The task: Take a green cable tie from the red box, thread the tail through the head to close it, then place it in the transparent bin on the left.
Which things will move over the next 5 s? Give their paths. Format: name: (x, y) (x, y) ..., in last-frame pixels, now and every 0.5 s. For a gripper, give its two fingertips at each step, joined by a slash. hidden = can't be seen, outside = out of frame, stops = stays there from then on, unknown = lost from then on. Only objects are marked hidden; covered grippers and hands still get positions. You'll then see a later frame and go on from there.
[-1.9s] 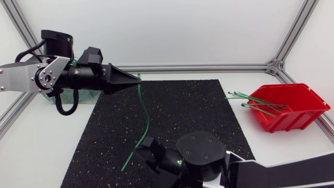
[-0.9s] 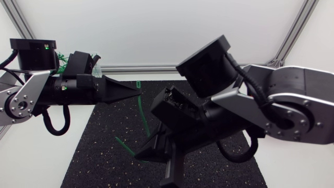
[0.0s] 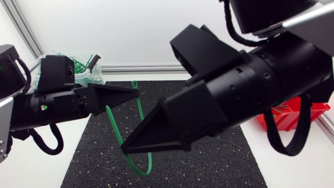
green cable tie: (137, 133) (134, 128) (137, 129) (139, 130) (139, 129) (139, 127) (138, 125) (141, 124) (143, 123) (146, 122) (148, 127)
robot's left gripper: (140, 94)/(140, 94) (139, 94)/(139, 94) (139, 97)/(139, 97) (137, 99)/(138, 99) (137, 97)/(137, 97) (136, 95)/(136, 95) (136, 95)/(136, 95) (135, 95)/(135, 95) (137, 96)/(137, 96) (144, 98)/(144, 98) (150, 108)/(150, 108)
robot's right gripper: (119, 151)/(119, 151) (115, 124)/(115, 124) (126, 138)/(126, 138) (129, 130)/(129, 130) (126, 114)/(126, 114) (125, 111)/(125, 111) (126, 115)/(126, 115) (127, 111)/(127, 111) (128, 109)/(128, 109) (136, 100)/(136, 100) (138, 101)/(138, 101)

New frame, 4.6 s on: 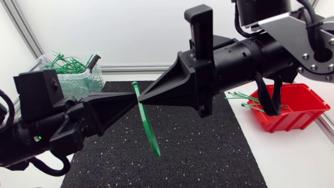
green cable tie: (147, 122) (149, 128) (150, 133) (151, 138) (152, 142) (154, 145) (156, 147) (159, 148) (150, 125) (112, 91) (84, 69)
robot's left gripper: (144, 97)/(144, 97) (149, 109)/(149, 109) (144, 111)/(144, 111) (146, 117)/(146, 117) (150, 123)/(150, 123) (151, 125)/(151, 125) (152, 129)/(152, 129) (156, 134)/(156, 134) (148, 104)/(148, 104) (110, 81)/(110, 81) (50, 38)/(50, 38)
robot's right gripper: (136, 100)/(136, 100) (137, 102)/(137, 102) (137, 98)/(140, 104) (145, 89)/(151, 99) (135, 101)/(140, 110) (135, 107)/(137, 109) (136, 108)/(136, 108) (136, 110)/(136, 110) (141, 91)/(147, 98) (188, 94)/(199, 95) (240, 73)/(254, 71)

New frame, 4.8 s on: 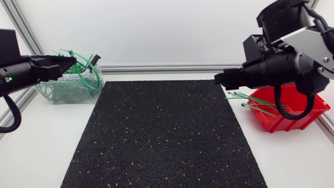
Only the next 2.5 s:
green cable tie: (86, 69) (81, 69) (76, 69) (73, 68) stops
robot's left gripper: (74, 59)/(74, 59) (41, 25)/(41, 25) (48, 33)/(61, 34) (30, 32)/(58, 34) (22, 61)/(54, 63) (27, 88)/(59, 90)
robot's right gripper: (220, 83)/(233, 82) (262, 74)/(277, 72) (274, 86)/(291, 83) (286, 85)/(304, 83) (293, 93)/(311, 93) (278, 106)/(294, 106)

